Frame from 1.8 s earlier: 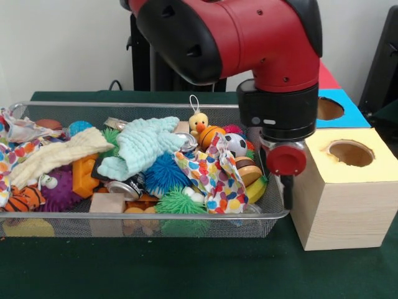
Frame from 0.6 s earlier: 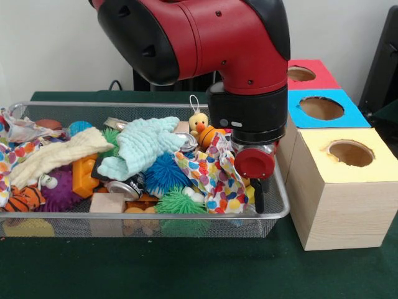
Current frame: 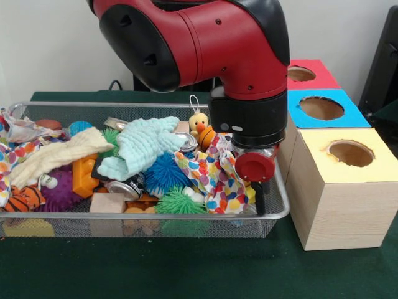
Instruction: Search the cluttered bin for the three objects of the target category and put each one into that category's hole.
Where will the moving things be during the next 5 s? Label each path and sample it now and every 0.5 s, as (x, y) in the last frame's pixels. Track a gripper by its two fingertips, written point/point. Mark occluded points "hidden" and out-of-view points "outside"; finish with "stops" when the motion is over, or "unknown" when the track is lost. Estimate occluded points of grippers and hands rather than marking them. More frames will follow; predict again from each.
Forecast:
gripper: (269, 195)/(267, 210) (269, 195)/(267, 211) (269, 197)/(267, 213) (267, 197)/(267, 213) (267, 197)/(267, 213) (267, 197)/(267, 213) (267, 197)/(267, 213) (266, 197)/(267, 213) (266, 197)/(267, 212) (262, 196)/(261, 210) (257, 197)/(257, 211)

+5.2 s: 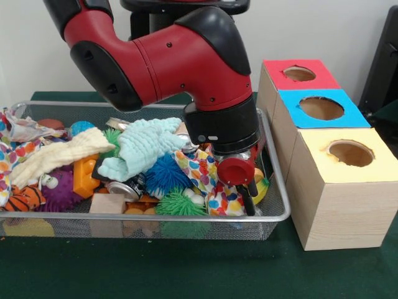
colorful polka-dot cloth: (216, 178) (217, 177) (218, 176) (218, 176) (217, 176) (215, 177) (211, 177) (211, 177) (212, 177) (213, 176) (209, 174)
gripper: (258, 197)/(257, 211) (259, 197)/(258, 212) (258, 198)/(257, 212) (257, 198)/(257, 213) (257, 198)/(256, 213) (251, 200)/(250, 214) (248, 200)/(246, 215) (248, 200)/(246, 215) (248, 203)/(247, 213) (247, 209)/(247, 209) (246, 207)/(246, 207)

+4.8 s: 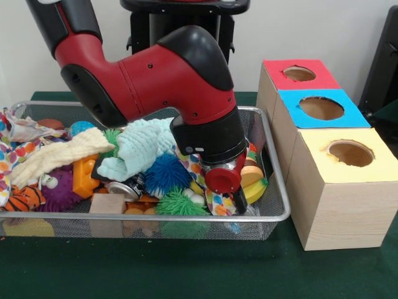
colorful polka-dot cloth: (213, 176) (205, 169) (205, 148) (252, 97) (279, 82) (252, 90) (237, 96) (236, 100) (227, 102) (217, 102) (198, 100)
gripper: (248, 209)/(248, 209) (244, 203)/(244, 203) (247, 183)/(247, 183) (295, 133)/(295, 133) (326, 112)/(326, 112) (300, 121)/(300, 121) (284, 125)/(284, 125) (285, 129)/(285, 129) (274, 132)/(274, 132) (265, 134)/(265, 134) (244, 134)/(244, 134)

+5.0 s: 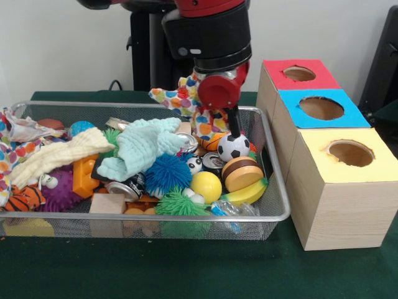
colorful polka-dot cloth: (198, 100) (178, 99) (169, 100) (170, 101) (173, 115) (210, 134) stops
gripper: (240, 133)/(240, 133) (213, 133)/(213, 133) (207, 134)/(207, 134) (209, 136)/(209, 136) (212, 128)/(207, 142) (215, 128)/(209, 144) (220, 146)/(216, 162) (235, 163)/(231, 181) (239, 174)/(236, 191) (235, 183)/(230, 201) (233, 193)/(227, 211)

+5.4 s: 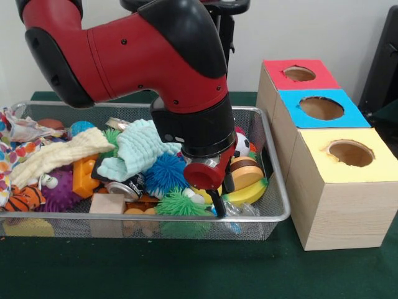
gripper: (233, 194)/(227, 212) (233, 194)/(227, 213) (231, 195)/(226, 212) (229, 193)/(225, 210) (226, 196)/(223, 212) (228, 200)/(225, 215) (235, 202)/(233, 218) (236, 202)/(233, 218) (236, 202)/(233, 218) (236, 203)/(234, 216) (239, 206)/(239, 206)

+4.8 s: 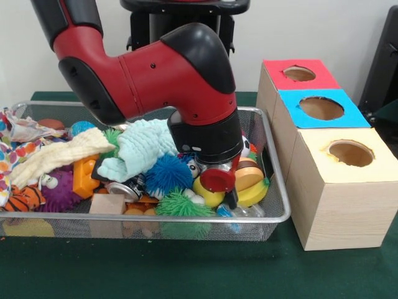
gripper: (238, 204)/(238, 205) (240, 206)/(240, 206) (239, 203)/(239, 203) (238, 190)/(238, 190) (244, 177)/(244, 177) (252, 180)/(252, 180) (248, 178)/(247, 187) (248, 176)/(247, 191) (251, 185)/(250, 201) (256, 193)/(255, 209) (256, 197)/(255, 214)

